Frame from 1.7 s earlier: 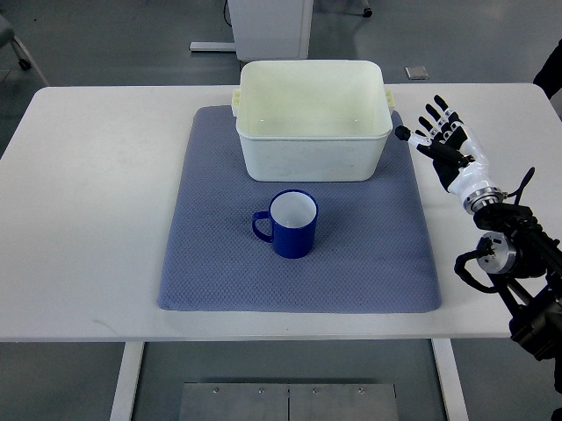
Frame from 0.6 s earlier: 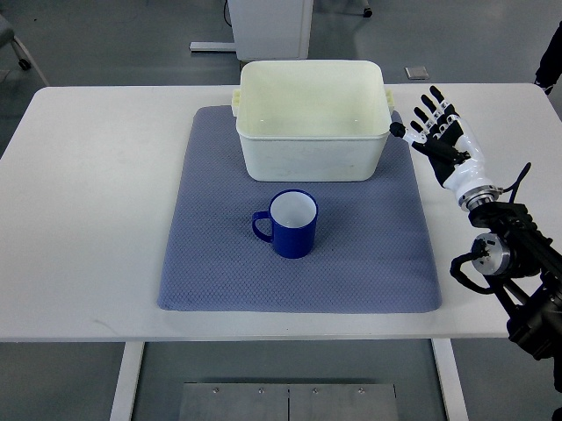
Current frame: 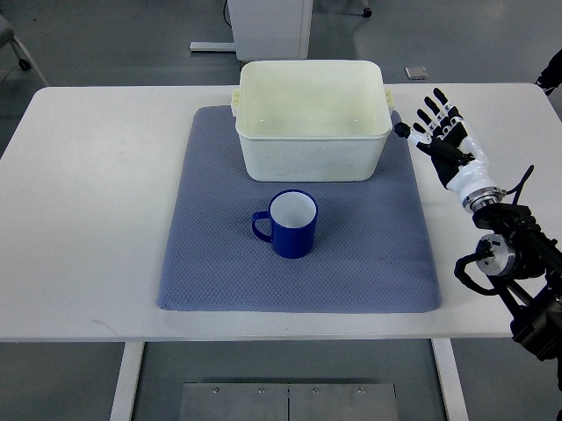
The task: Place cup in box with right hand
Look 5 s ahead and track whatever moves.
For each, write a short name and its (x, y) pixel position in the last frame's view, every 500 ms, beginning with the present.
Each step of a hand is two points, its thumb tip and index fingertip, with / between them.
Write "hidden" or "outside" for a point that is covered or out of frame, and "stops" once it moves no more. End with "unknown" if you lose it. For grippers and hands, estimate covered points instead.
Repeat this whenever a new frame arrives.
right robot hand: (398, 128)/(436, 89) (405, 118)/(444, 77) (413, 107)/(453, 65) (388, 119)/(416, 61) (363, 132)/(378, 57) (339, 151)/(342, 63) (319, 193)/(312, 106) (302, 211)/(293, 128) (292, 218)/(286, 139) (286, 226)/(283, 149) (280, 230)/(278, 153)

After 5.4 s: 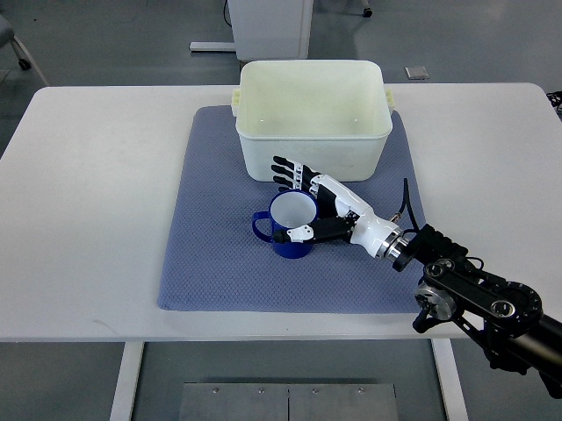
blue enamel cup: (291, 224) (285, 225) (286, 224) (286, 226) (300, 215) (330, 193) (347, 134) (347, 77) (337, 80) (334, 93) (335, 114)
right robot hand: (275, 237)/(274, 158) (265, 243)/(267, 166) (266, 243)/(269, 167) (269, 238)/(265, 189) (283, 228)/(278, 180) (313, 209)/(305, 156) (327, 149)/(320, 94) (324, 90)/(320, 36) (312, 88)/(316, 41) (309, 99)/(315, 56) (306, 110)/(320, 53)

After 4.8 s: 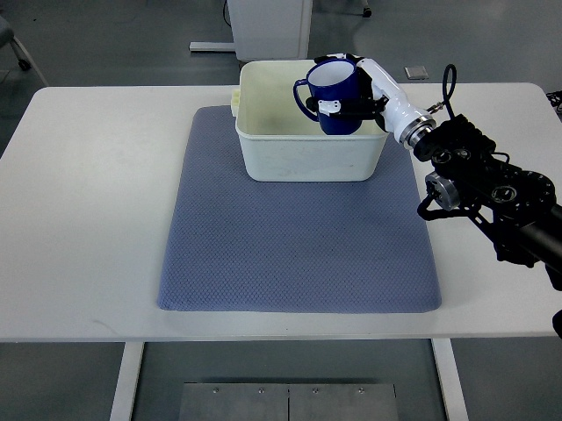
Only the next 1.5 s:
blue enamel cup: (334, 96) (336, 132) (327, 133) (329, 133)
right robot hand: (308, 103)/(315, 60) (303, 118)/(325, 46) (316, 99)/(339, 23) (378, 83)/(409, 18)

